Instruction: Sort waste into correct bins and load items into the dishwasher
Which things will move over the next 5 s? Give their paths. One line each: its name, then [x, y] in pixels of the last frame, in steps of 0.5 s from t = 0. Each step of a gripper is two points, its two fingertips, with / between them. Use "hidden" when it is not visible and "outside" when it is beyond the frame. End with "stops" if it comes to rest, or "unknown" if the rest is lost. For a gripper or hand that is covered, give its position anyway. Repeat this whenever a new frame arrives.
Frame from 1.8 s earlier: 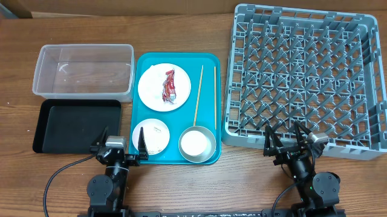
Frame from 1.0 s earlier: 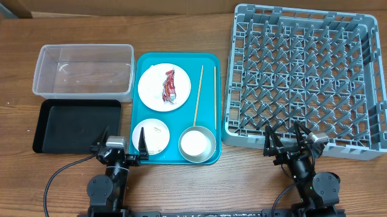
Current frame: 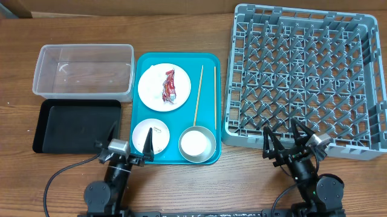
white cup: [194, 143] [194, 143] [194, 143] [194, 143] [194, 143] [194, 143] [194, 143] [196, 146] [198, 148] [198, 146] [200, 120]
robot's left gripper: [118, 121]/[150, 129] [121, 107]/[154, 119] [139, 107]/[165, 105] [158, 113]/[185, 117] [153, 114]/[182, 119] [153, 114]/[181, 118] [165, 118]/[190, 123] [181, 135]/[186, 136] [175, 133]/[191, 135] [187, 144]/[187, 144] [189, 104]/[189, 104]
robot's right gripper: [266, 127]/[291, 118] [275, 127]/[304, 117] [261, 99]/[290, 97] [251, 111]/[258, 113] [258, 120]/[259, 121] [260, 112]/[278, 120] [263, 79]/[285, 87] [265, 96]/[287, 101] [264, 96]/[287, 102] [263, 96]/[287, 102] [255, 96]/[277, 98]

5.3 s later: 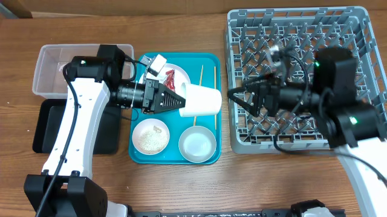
white cup: [201, 100] [198, 100] [211, 100] [249, 100] [258, 125] [255, 129] stops
red wrapper: [169, 86] [169, 86] [169, 86] [169, 86] [169, 86] [169, 86] [169, 86] [169, 86] [166, 87] [173, 81] [177, 85]
robot's left gripper: [186, 104]/[186, 104] [187, 100]/[187, 100] [186, 102]/[188, 99] [182, 104]/[189, 102] [181, 104]/[189, 102] [178, 109]/[191, 108] [144, 81]/[171, 80] [151, 83]/[169, 81] [158, 79]/[159, 79] [146, 77]/[172, 74] [157, 82]/[158, 82]
robot's right gripper: [229, 94]/[240, 85] [203, 107]/[205, 95] [200, 104]/[204, 94] [256, 100]/[272, 104] [254, 117]/[273, 122] [248, 98]/[278, 109] [262, 84]/[292, 95] [256, 90]/[287, 101] [257, 91]/[287, 102] stops

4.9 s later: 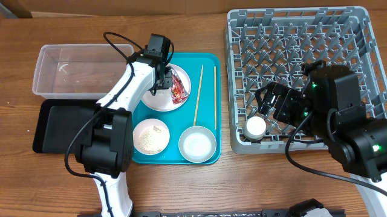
red wrapper: [177, 86] [177, 85] [176, 85] [176, 85] [173, 85] [149, 80] [105, 71] [110, 74] [116, 77] stops
small pale pink bowl: [151, 136] [151, 136] [151, 136] [151, 136] [151, 136] [151, 136] [151, 136] [151, 136] [151, 136] [145, 131] [131, 118]
leftover rice: [152, 140] [152, 140] [152, 140] [152, 140] [152, 140] [152, 140] [152, 140] [152, 140] [152, 140] [146, 134] [131, 121]
robot's left gripper: [154, 83]/[162, 82] [153, 78]/[153, 78] [107, 58]/[108, 57] [144, 59]/[161, 56] [178, 84]/[180, 84] [151, 63]/[151, 63] [109, 69]/[119, 66] [141, 95]/[153, 95] [162, 129]/[173, 128] [168, 136]/[168, 136] [142, 111]/[142, 111]
robot's right gripper: [257, 93]/[288, 105] [257, 94]/[288, 105] [257, 94]/[288, 105] [257, 94]/[288, 105] [257, 97]/[289, 108] [259, 98]/[290, 110] [259, 98]/[290, 110] [260, 101]/[292, 113] stops

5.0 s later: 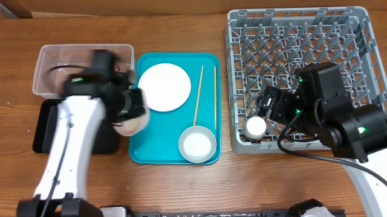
small pale pink bowl: [131, 118] [101, 111] [94, 110] [113, 112] [131, 114] [149, 116] [152, 122] [154, 128] [156, 131] stops
leftover rice: [131, 121] [93, 128] [88, 133] [87, 133] [87, 132] [86, 131] [86, 131] [86, 131] [86, 131] hidden [86, 131]
robot's left gripper: [142, 111]/[142, 111] [100, 104]/[100, 104] [90, 107]/[89, 107] [84, 105]/[84, 105] [86, 106]/[86, 106] [152, 115]/[152, 115] [171, 130]/[171, 130] [149, 126]/[177, 126] [136, 102]/[176, 104] [101, 108]/[147, 106] [78, 94]/[123, 94]

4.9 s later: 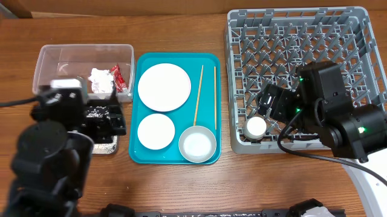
wooden chopstick: [198, 96] [198, 96] [198, 96] [198, 96] [198, 96] [198, 96] [198, 96] [198, 96] [198, 96] [203, 95] [211, 76]
robot's left gripper: [70, 94]/[118, 93] [95, 112]/[133, 113] [101, 123]/[136, 124] [108, 127]/[141, 128] stops
robot's right gripper: [258, 99]/[290, 111] [258, 99]/[290, 111] [258, 99]/[290, 111] [258, 99]/[290, 111] [258, 99]/[290, 111] [250, 77]/[281, 88] [230, 94]/[252, 98] [192, 104]/[210, 104] [197, 103]/[210, 104] [205, 106]/[207, 106] [207, 83]/[207, 83]

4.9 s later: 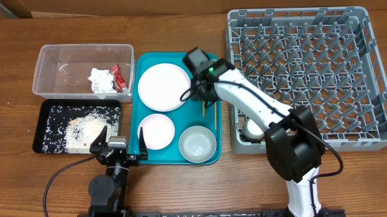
wooden chopstick: [204, 84] [238, 47] [238, 69] [236, 74] [236, 74] [236, 74] [236, 74] hidden [236, 74] stops
wooden chopstick: [215, 98] [215, 98] [215, 98] [215, 98] [214, 98] [213, 98] [210, 98] [206, 78] [234, 65] hidden hidden
robot's right gripper: [205, 91]/[205, 91] [241, 61]/[242, 61] [231, 72]/[246, 71] [194, 92]/[208, 88] [208, 96]/[220, 93] [206, 100]/[217, 97] [209, 104]/[213, 103] [203, 85]/[203, 85] [243, 62]/[243, 62] [229, 67]/[243, 65] [206, 71]/[245, 53]

